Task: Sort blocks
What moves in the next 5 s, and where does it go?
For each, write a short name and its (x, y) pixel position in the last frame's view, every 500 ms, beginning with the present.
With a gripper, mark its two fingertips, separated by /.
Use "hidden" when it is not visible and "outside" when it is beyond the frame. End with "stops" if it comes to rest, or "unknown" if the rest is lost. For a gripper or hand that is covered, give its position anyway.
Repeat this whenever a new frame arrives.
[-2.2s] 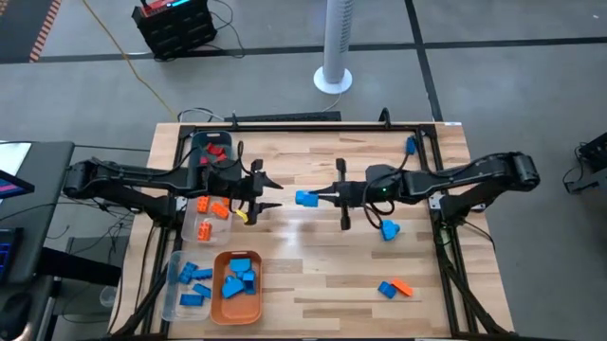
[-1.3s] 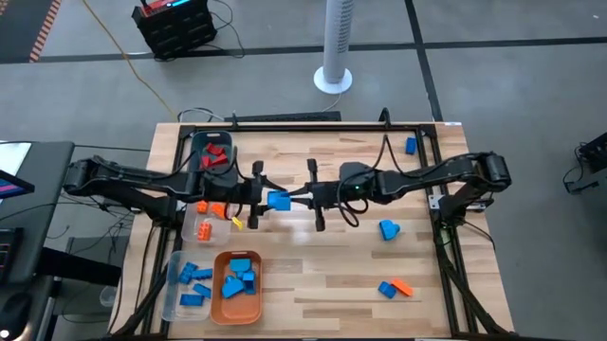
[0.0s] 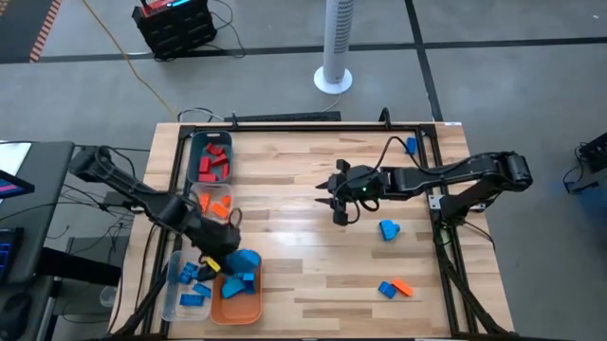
long light blue block: (244, 260) (242, 275) (239, 290) (239, 296) (240, 300) stops
rounded light blue block: (389, 229) (389, 229) (389, 229) hidden hidden hidden hidden hidden hidden (381, 230) (343, 220)
robot's left gripper: (236, 265)/(234, 273) (229, 289)/(227, 298) (228, 284)/(223, 293) (231, 274)/(224, 290) (225, 254)/(220, 271) (236, 238)/(233, 256) (238, 240)/(235, 258) (238, 242)/(234, 259) (238, 242)/(235, 259) (243, 243)/(239, 260) (265, 237)/(262, 254)
robot's right gripper: (315, 201)/(316, 189) (322, 200)/(323, 189) (323, 207)/(325, 196) (332, 212)/(334, 201) (364, 229)/(367, 219) (383, 228)/(392, 214) (386, 233)/(398, 219) (381, 233)/(395, 219) (383, 232)/(393, 221) (375, 230)/(379, 223) (334, 223)/(338, 215)

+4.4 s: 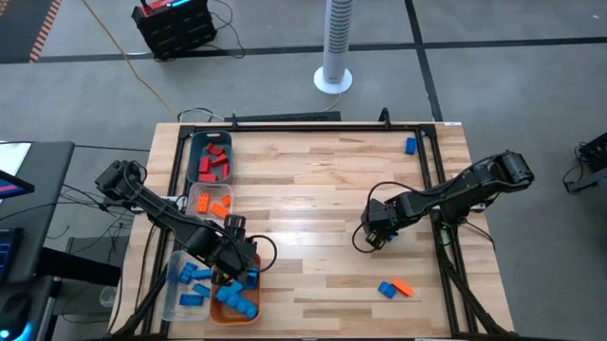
rounded light blue block: (389, 232) (350, 222) (318, 211) (307, 204) (296, 218) (280, 233) (256, 255) (239, 271) (234, 275) stops
robot's left gripper: (243, 243)/(239, 260) (259, 239)/(256, 256) (278, 220)/(279, 236) (291, 209)/(295, 226) (273, 207)/(278, 224) (248, 206)/(253, 224) (235, 206)/(239, 225) (234, 207)/(237, 226) stops
robot's right gripper: (377, 230)/(381, 224) (344, 223)/(348, 215) (309, 209)/(312, 200) (305, 201)/(307, 191) (297, 216)/(299, 209) (287, 218)/(288, 213) (257, 248)/(258, 243) (247, 263)/(247, 257) (298, 272)/(294, 255) (364, 297)/(360, 279) (402, 297)/(407, 280)

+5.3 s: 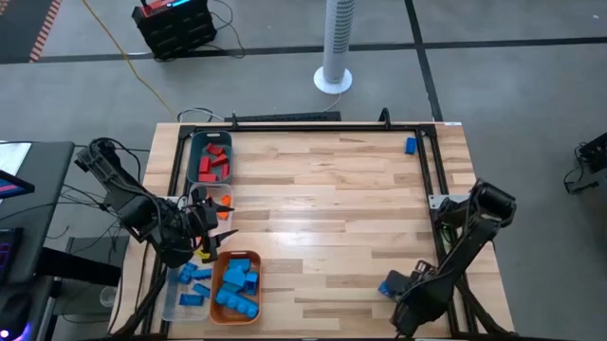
orange block: hidden hidden hidden (357, 240) (315, 236) (299, 236) (298, 236) (285, 230) (262, 223) (238, 219) (222, 216)
robot's left gripper: (235, 211)/(239, 230) (235, 211)/(239, 230) (235, 210)/(238, 229) (239, 204)/(243, 223) (275, 237)/(275, 256) (298, 226)/(296, 245) (301, 227)/(299, 245) (301, 229)/(300, 236) (244, 206)/(245, 212) (209, 203)/(212, 208) (219, 203)/(224, 214)
robot's right gripper: (406, 299)/(414, 284) (400, 291)/(407, 277) (405, 266)/(407, 263) (353, 238)/(355, 232) (295, 232)/(295, 225) (296, 240)/(296, 233) (294, 237)/(294, 230) (292, 237)/(293, 228) (305, 231)/(309, 211) (305, 230)/(310, 211) (320, 208)/(329, 191)

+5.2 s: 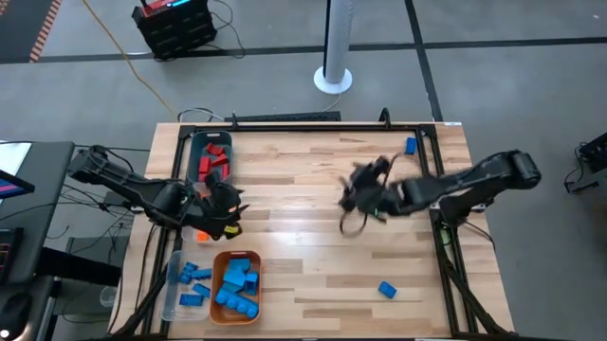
small blue block: (411, 146) (411, 146) (411, 146) (411, 146) (411, 146) (411, 146) (410, 147) (409, 153) (409, 153) (408, 154) (404, 160)
robot's left gripper: (243, 194)/(248, 205) (250, 179)/(254, 191) (262, 190)/(264, 199) (262, 189)/(264, 198) (263, 189)/(265, 198) (263, 188)/(265, 197) (262, 188)/(264, 197) (261, 189)/(263, 198) (262, 193)/(264, 202) stops
robot's right gripper: (338, 180)/(350, 166) (380, 136)/(395, 131) (394, 143)/(408, 139) (400, 151)/(414, 144) (403, 156)/(411, 143) (420, 159)/(423, 144) (408, 160)/(407, 148) (382, 175)/(383, 166) (397, 154)/(406, 145) (401, 159)/(411, 146) (392, 172)/(400, 158)

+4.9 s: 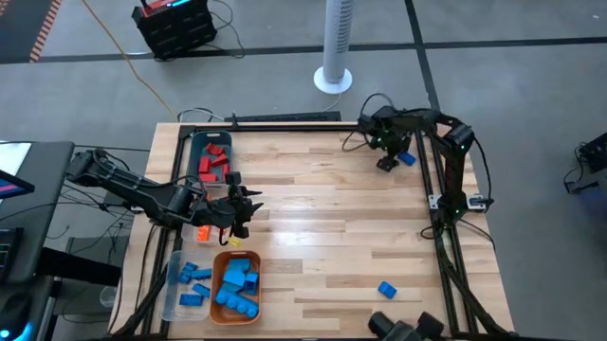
small blue block: (406, 157) (397, 170) (397, 170) (397, 170) (397, 170) hidden hidden hidden (330, 192) (309, 211) (308, 213)
robot's left gripper: (262, 193)/(264, 202) (262, 194)/(264, 203) (262, 195)/(263, 204) (254, 195)/(256, 204) (252, 196)/(253, 205) (254, 198)/(255, 207) (254, 198)/(255, 207) (254, 198)/(255, 207) (263, 201)/(263, 210) (275, 209)/(276, 220) (298, 214)/(297, 235)
robot's right gripper: (397, 167)/(405, 153) (386, 182)/(389, 166) (390, 165)/(401, 153) (393, 168)/(407, 159) (388, 170)/(403, 166) (384, 177)/(398, 171) (384, 177)/(393, 171) (380, 179)/(383, 176) (326, 195)/(328, 190) (311, 214)/(312, 208) (309, 220)/(310, 214)

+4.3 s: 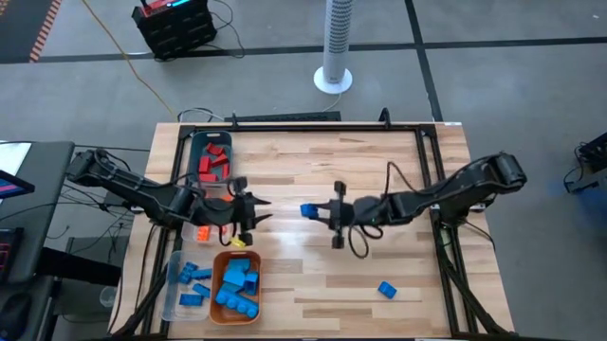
small blue block: (309, 210) (308, 212) (307, 214) (306, 217) (282, 240) (251, 264) hidden (205, 265) hidden hidden hidden
robot's left gripper: (271, 205)/(272, 214) (289, 216)/(288, 233) (304, 211)/(306, 230) (306, 204)/(309, 222) (306, 215)/(307, 224) (262, 262)/(258, 271) (217, 280)/(215, 289) (197, 256)/(200, 269) (200, 263)/(202, 278) (221, 246)/(222, 261) (226, 238)/(229, 252)
robot's right gripper: (310, 216)/(311, 210) (309, 215)/(310, 209) (308, 223)/(308, 217) (307, 223)/(308, 217) (308, 227)/(309, 214) (323, 225)/(325, 207) (323, 223)/(326, 205) (328, 227)/(331, 210) (353, 275)/(355, 258) (361, 288)/(367, 272) (376, 291)/(383, 276)

